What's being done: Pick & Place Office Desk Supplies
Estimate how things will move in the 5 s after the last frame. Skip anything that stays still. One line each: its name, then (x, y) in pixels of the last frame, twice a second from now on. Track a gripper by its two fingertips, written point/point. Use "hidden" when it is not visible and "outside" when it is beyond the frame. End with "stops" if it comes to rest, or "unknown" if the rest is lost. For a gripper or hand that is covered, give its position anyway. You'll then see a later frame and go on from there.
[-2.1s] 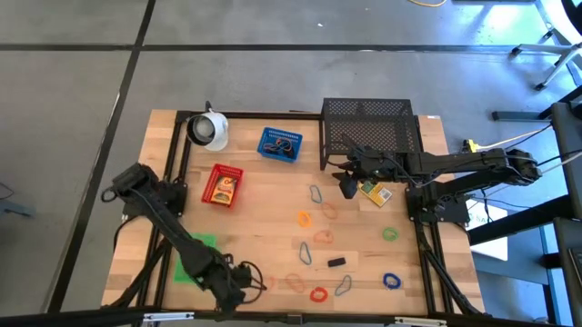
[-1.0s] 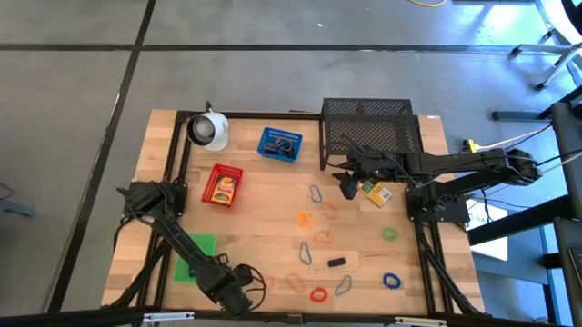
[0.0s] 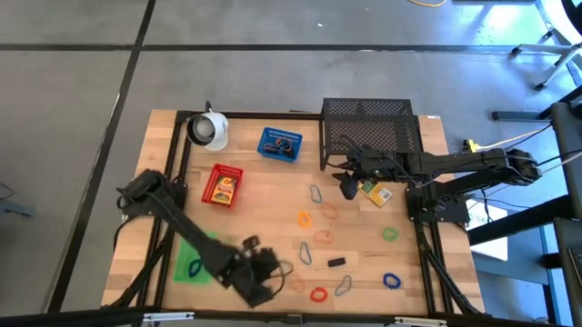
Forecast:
blue hair tie: hidden hidden (316, 207) hidden (201, 261) (202, 261) (204, 262) (204, 259) (206, 255) stops
robot's left gripper: (274, 267)/(274, 267) (308, 228)/(308, 229) (316, 211)/(316, 211) (275, 221)/(275, 221) (210, 238)/(210, 239) (203, 254)/(204, 254) (202, 251)/(204, 255) (212, 246)/(215, 250) (264, 204)/(267, 213) (302, 207)/(299, 217) (304, 222)/(300, 230)

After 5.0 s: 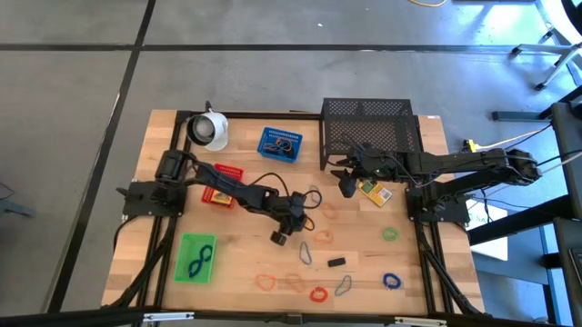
yellow-orange hair tie: (304, 219) (304, 219) hidden (300, 199) (293, 191) (287, 185) (192, 243) (190, 250) (189, 255) hidden (195, 253)
robot's left gripper: (304, 222)/(300, 230) (293, 223)/(292, 227) (293, 222)/(293, 223) (300, 201)/(300, 202) (302, 183)/(302, 184) (280, 196)/(281, 197) (215, 234)/(215, 235) (197, 246)/(198, 246) (197, 251)/(198, 251) (199, 252)/(203, 256) (220, 252)/(222, 256)
robot's right gripper: (331, 172)/(337, 163) (331, 172)/(337, 163) (331, 172)/(337, 164) (331, 172)/(337, 164) (332, 167)/(339, 161) (332, 167)/(339, 161) (332, 167)/(339, 161) (332, 167)/(339, 161) (332, 167)/(339, 161) (330, 178)/(335, 171) (333, 204)/(332, 193)

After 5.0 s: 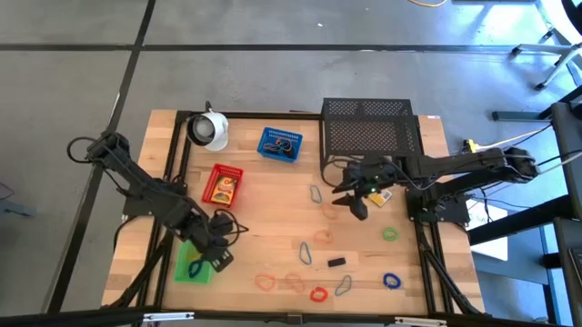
salmon rubber band: (329, 211) (329, 211) hidden hidden hidden (294, 192) (286, 194) (282, 196) (275, 196) hidden hidden
robot's left gripper: (220, 252)/(222, 256) (241, 231)/(244, 235) (245, 223)/(248, 227) (246, 220)/(249, 224) (251, 206)/(254, 210) (272, 190)/(277, 201) (289, 188)/(290, 201) (289, 190)/(289, 191) (284, 191)/(284, 191) (267, 173)/(267, 173) (277, 138)/(277, 139)
robot's right gripper: (333, 204)/(332, 193) (329, 212)/(330, 201) (334, 225)/(333, 214) (334, 220)/(333, 218) (325, 216)/(325, 216) (300, 198)/(300, 197) (289, 196)/(289, 196) (289, 196)/(289, 194) (297, 189)/(297, 181) (329, 180)/(328, 167) (357, 176)/(356, 165)

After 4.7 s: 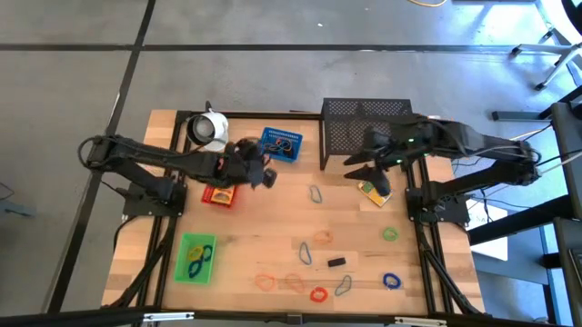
green hair tie: (390, 234) (390, 234) (390, 234) (390, 234) (390, 234) (390, 234) hidden hidden hidden (349, 211) (328, 204)
robot's left gripper: (266, 156)/(266, 156) (278, 133)/(278, 133) (276, 136)/(277, 137) (276, 136)/(282, 139) (282, 134)/(288, 138) (285, 141)/(291, 146) (285, 141)/(291, 146) (285, 142)/(291, 146) (286, 143)/(291, 148) (292, 163)/(294, 171) (294, 185)/(295, 196)
robot's right gripper: (345, 177)/(344, 165) (357, 177)/(356, 166) (355, 172)/(356, 160) (372, 168)/(378, 159) (383, 219)/(392, 212) (381, 237)/(390, 232) (379, 240)/(385, 232) (381, 240)/(387, 233) (384, 235)/(384, 234) (355, 219)/(355, 218) (322, 199)/(322, 198)

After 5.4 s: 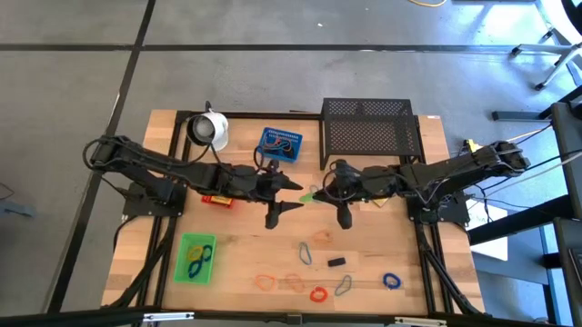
robot's left gripper: (303, 189)/(303, 204) (310, 189)/(311, 203) (310, 193)/(311, 193) (296, 202)/(297, 203) (217, 252)/(218, 253) (199, 262)/(200, 263) (196, 261)/(198, 262) (195, 257)/(200, 262) (195, 248)/(200, 252) (207, 236)/(212, 239) (213, 230)/(218, 233)
robot's right gripper: (313, 197)/(313, 195) (311, 193)/(311, 192) (311, 195)/(311, 193) (321, 207)/(320, 193) (341, 211)/(343, 200) (340, 211)/(343, 200) (336, 212)/(340, 201) (328, 212)/(331, 201) (321, 204)/(325, 193) (319, 205)/(319, 194) (317, 208)/(317, 202)

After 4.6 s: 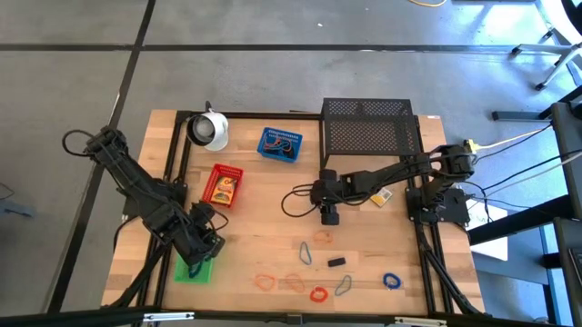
grey-blue rubber band: hidden hidden hidden (303, 188) (298, 194) (296, 197) (297, 198) (298, 196) (300, 193) (294, 163) hidden
robot's left gripper: (208, 235)/(213, 238) (216, 226)/(221, 229) (231, 203)/(237, 206) (258, 191)/(262, 199) (293, 186)/(295, 198) (300, 193)/(300, 203) (301, 197)/(301, 202) (301, 197)/(301, 197) (301, 196)/(301, 196) (296, 150)/(296, 150) (287, 135)/(287, 135)
robot's right gripper: (317, 206)/(317, 195) (317, 207)/(317, 203) (314, 202)/(314, 202) (305, 195)/(305, 195) (303, 200)/(303, 200) (302, 200)/(302, 199) (301, 200)/(301, 199) (301, 200)/(301, 199) (308, 199)/(306, 191) (359, 202)/(357, 195) (383, 220)/(385, 215)

